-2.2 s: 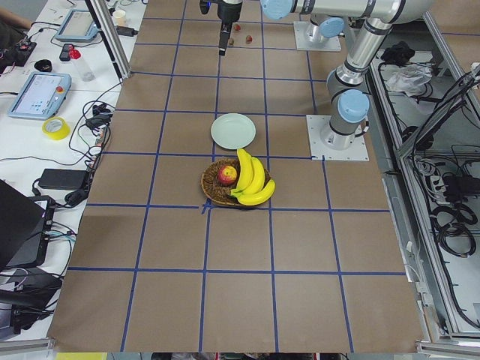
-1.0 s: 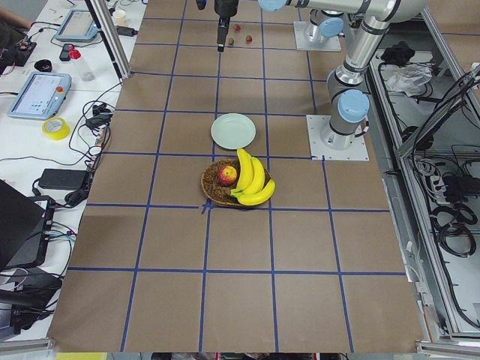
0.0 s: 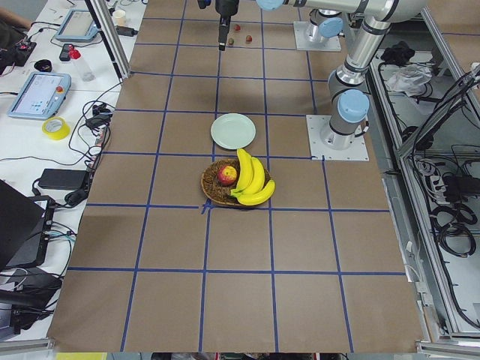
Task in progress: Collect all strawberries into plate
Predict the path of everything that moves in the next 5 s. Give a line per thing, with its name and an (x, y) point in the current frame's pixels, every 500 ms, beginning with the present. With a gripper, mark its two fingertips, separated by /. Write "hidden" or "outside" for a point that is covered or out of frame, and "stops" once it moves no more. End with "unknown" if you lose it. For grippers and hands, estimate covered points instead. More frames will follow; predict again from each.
small red strawberry: (231, 41) (231, 41) (231, 43) (230, 47) (229, 50) (226, 64) (223, 78) (226, 79) (229, 80) stops
robot's left gripper: (222, 51)/(224, 37) (222, 51)/(224, 37) (223, 51)/(225, 36) (223, 51)/(225, 37) (223, 51)/(225, 37) (223, 51)/(225, 37) (223, 51)/(225, 37) (223, 52)/(225, 37) (224, 52)/(225, 37) (222, 57)/(221, 42) (224, 77)/(222, 63)
robot's right gripper: (227, 36)/(228, 26) (229, 45)/(229, 36) (233, 48)/(232, 39) (233, 47)/(232, 43) (229, 52)/(230, 48) (229, 69)/(231, 66) (224, 83)/(227, 79) (224, 85)/(229, 79) (224, 67)/(228, 58) (229, 43)/(230, 34) (239, 42)/(239, 33)

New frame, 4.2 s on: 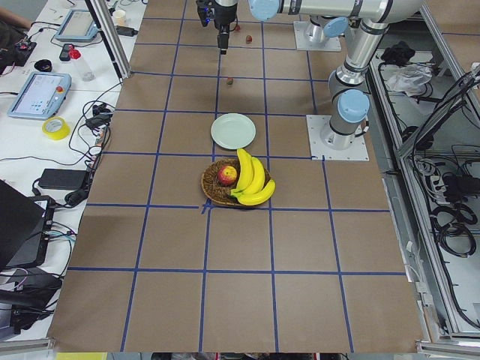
small red strawberry: (230, 80) (230, 80) (230, 80) hidden hidden hidden hidden (212, 80) (212, 99) (218, 116) (223, 123)
robot's left gripper: (223, 55)/(223, 39) (222, 64)/(220, 49) (225, 82)/(223, 69) (226, 89)/(224, 76) (227, 88)/(226, 76) (229, 87)/(228, 78) (227, 84)/(227, 79) (215, 83)/(215, 77) (209, 102)/(210, 96) (220, 124)/(221, 118) (224, 130)/(225, 123)
robot's right gripper: (224, 55)/(227, 46) (233, 40)/(233, 31) (245, 46)/(244, 37) (249, 47)/(248, 39) (250, 46)/(250, 42) (248, 45)/(248, 42) (244, 51)/(244, 48) (241, 63)/(243, 61) (233, 82)/(235, 79) (231, 89)/(234, 85) (225, 78)/(229, 68)

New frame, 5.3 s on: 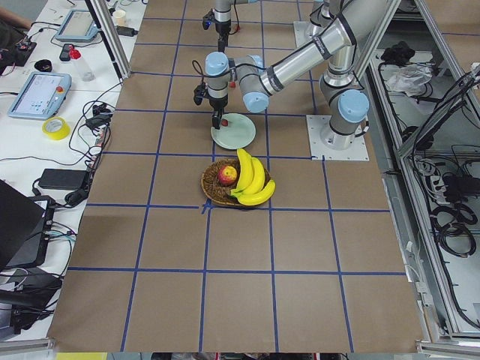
small red strawberry: (233, 85) (233, 85) (233, 85) hidden hidden hidden hidden hidden hidden (222, 125) (225, 128)
robot's left gripper: (218, 128)/(221, 114) (222, 103)/(221, 88) (231, 86)/(232, 74) (232, 90)/(234, 78) (233, 91)/(235, 83) (234, 89)/(234, 85) (228, 84)/(229, 80) (217, 90)/(219, 86) (216, 118)/(217, 113) (226, 131)/(227, 125) (219, 124)/(222, 110)
robot's right gripper: (223, 57)/(227, 48) (230, 37)/(229, 27) (234, 27)/(233, 19) (238, 35)/(237, 27) (239, 36)/(238, 30) (239, 33)/(239, 30) (239, 40)/(239, 37) (239, 61)/(240, 58) (231, 81)/(233, 78) (234, 89)/(237, 85) (228, 70)/(232, 61)

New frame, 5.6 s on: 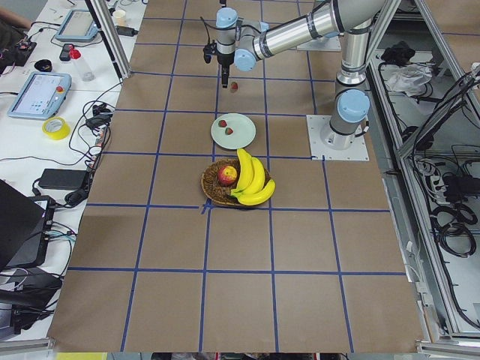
small red strawberry: (234, 86) (234, 86) (232, 87) (226, 87) (220, 88) (217, 100) (220, 117) (227, 128) (235, 138) (238, 142) (238, 142)
robot's left gripper: (225, 88)/(226, 75) (234, 86)/(234, 74) (234, 91)/(235, 81) (234, 88)/(234, 84) (222, 88)/(222, 84) (214, 103)/(215, 98) (220, 124)/(221, 119) (226, 133)/(227, 127) (221, 130)/(224, 118) (214, 92)/(217, 79) (218, 49)/(221, 36)
robot's right gripper: (225, 13)/(227, 3) outside outside outside outside outside outside outside outside outside outside

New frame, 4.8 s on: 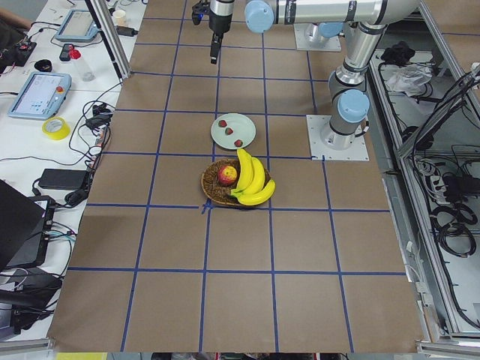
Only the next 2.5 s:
robot's left gripper: (214, 64)/(217, 52) (218, 42)/(222, 30) (217, 47)/(219, 34) stops

